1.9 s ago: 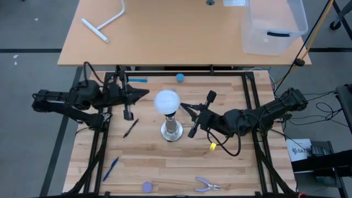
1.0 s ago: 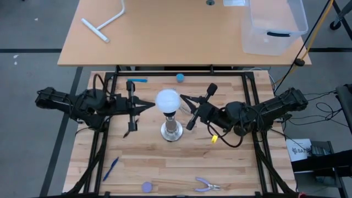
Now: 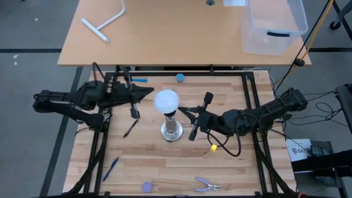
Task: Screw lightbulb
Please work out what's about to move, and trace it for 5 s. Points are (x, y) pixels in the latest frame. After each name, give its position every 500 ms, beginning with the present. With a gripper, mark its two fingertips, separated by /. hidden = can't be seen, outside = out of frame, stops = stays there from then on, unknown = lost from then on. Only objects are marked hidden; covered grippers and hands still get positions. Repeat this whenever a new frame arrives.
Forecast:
robot's left gripper: (154, 89)/(154, 89) (149, 104)/(149, 104) (155, 107)/(155, 107) (156, 97)/(156, 97) (153, 89)/(153, 89) (152, 105)/(152, 105) (155, 105)/(155, 105) (156, 93)/(156, 93) (152, 96)/(152, 96) (150, 110)/(150, 110) (155, 104)/(155, 104)
robot's right gripper: (179, 108)/(179, 108) (181, 95)/(181, 95) (179, 96)/(179, 96) (178, 107)/(178, 107) (180, 107)/(180, 107) (180, 93)/(180, 93) (179, 96)/(179, 96) (178, 106)/(178, 106) (181, 106)/(181, 106) (181, 94)/(181, 94) (180, 95)/(180, 95)

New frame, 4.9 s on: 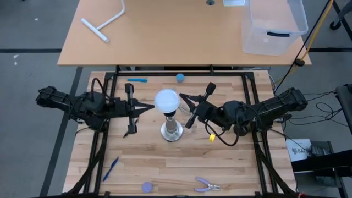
robot's left gripper: (154, 106)/(154, 106) (156, 96)/(156, 96) (157, 89)/(157, 89) (152, 104)/(152, 104) (156, 105)/(156, 105) (158, 93)/(158, 93) (152, 90)/(152, 90) (154, 108)/(154, 108) (157, 103)/(157, 103) (156, 89)/(156, 89) (151, 100)/(151, 100)
robot's right gripper: (180, 94)/(180, 94) (180, 101)/(180, 101) (177, 107)/(177, 107) (180, 94)/(180, 94) (180, 96)/(180, 96) (179, 107)/(179, 107) (181, 103)/(181, 103) (180, 95)/(180, 95) (181, 99)/(181, 99) (177, 111)/(177, 111) (180, 97)/(180, 97)

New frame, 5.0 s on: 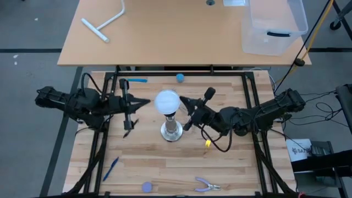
robot's left gripper: (151, 100)/(151, 100) (155, 107)/(155, 107) (156, 93)/(156, 93) (152, 93)/(152, 93) (153, 109)/(153, 109) (157, 103)/(157, 103) (157, 89)/(157, 89) (151, 102)/(151, 102) (155, 102)/(155, 102) (157, 91)/(157, 91) (151, 94)/(151, 94)
robot's right gripper: (180, 97)/(180, 97) (179, 97)/(179, 97) (178, 108)/(178, 108) (182, 101)/(182, 101) (180, 95)/(180, 95) (180, 98)/(180, 98) (179, 111)/(179, 111) (181, 98)/(181, 98) (179, 97)/(179, 97) (178, 109)/(178, 109) (180, 103)/(180, 103)

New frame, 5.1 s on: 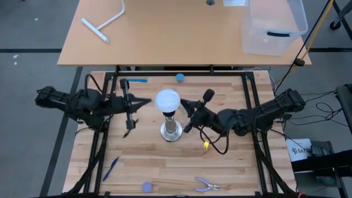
robot's left gripper: (151, 99)/(151, 99) (156, 106)/(156, 106) (156, 94)/(156, 94) (155, 88)/(155, 88) (154, 102)/(154, 102) (156, 94)/(156, 94) (155, 86)/(155, 86) (158, 104)/(158, 104) (158, 109)/(158, 109) (158, 105)/(158, 105) (160, 107)/(160, 107)
robot's right gripper: (180, 99)/(180, 99) (179, 94)/(179, 94) (179, 102)/(179, 102) (176, 112)/(176, 112) (181, 95)/(181, 95) (180, 98)/(180, 98) (179, 110)/(179, 110) (179, 115)/(179, 115) (188, 113)/(188, 113) (182, 109)/(182, 109) (173, 112)/(176, 105)

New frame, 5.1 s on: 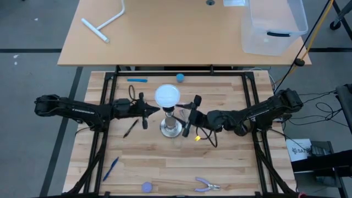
white globe lightbulb: (167, 96) (167, 96) (168, 95) (170, 93) (175, 94) stops
silver lamp stand with socket: (171, 123) (171, 123) (171, 121) (172, 120) (176, 120) (176, 120) stops
robot's left gripper: (160, 108)/(160, 108) (162, 116)/(162, 121) (168, 110)/(167, 120) (172, 111)/(172, 121) (178, 114)/(177, 125) (178, 113)/(178, 124) (179, 113)/(180, 127) (186, 115)/(186, 129) (185, 115)/(186, 124) stops
robot's right gripper: (172, 115)/(175, 106) (171, 122)/(174, 111) (171, 122)/(174, 111) (171, 122)/(174, 111) (171, 122)/(174, 111) (171, 122)/(174, 111) (171, 122)/(174, 111) (171, 123)/(174, 111) (171, 123)/(174, 112) (172, 126)/(175, 114) (177, 117)/(184, 107)

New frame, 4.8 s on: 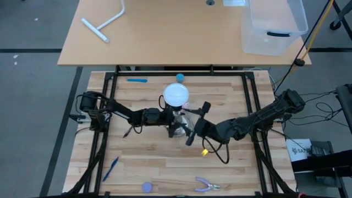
white globe lightbulb: (176, 95) (176, 95) (176, 95) (175, 96) (174, 98) (172, 101) (173, 103) (174, 103) stops
silver lamp stand with socket: (178, 122) (178, 122) (178, 122) (177, 122) (177, 123) (176, 126) stops
clear bundled power cord: (188, 120) (188, 120) (190, 121) (191, 122) (192, 123) (192, 127) (193, 131) stops
robot's left gripper: (185, 114)/(186, 124) (185, 114)/(186, 123) (185, 114)/(186, 123) (185, 114)/(186, 123) (186, 118)/(186, 128) (186, 125)/(184, 134) (184, 129)/(181, 138) (184, 129)/(181, 137) (184, 126)/(182, 135) (185, 125)/(182, 134) (185, 122)/(183, 131)
robot's right gripper: (176, 121)/(181, 110) (174, 112)/(182, 103) (173, 104)/(181, 96) (171, 101)/(175, 96) (170, 105)/(175, 98) (168, 106)/(171, 99) (171, 109)/(171, 102) (180, 110)/(179, 96) (192, 115)/(194, 100) (195, 122)/(205, 111) (182, 127)/(192, 117)

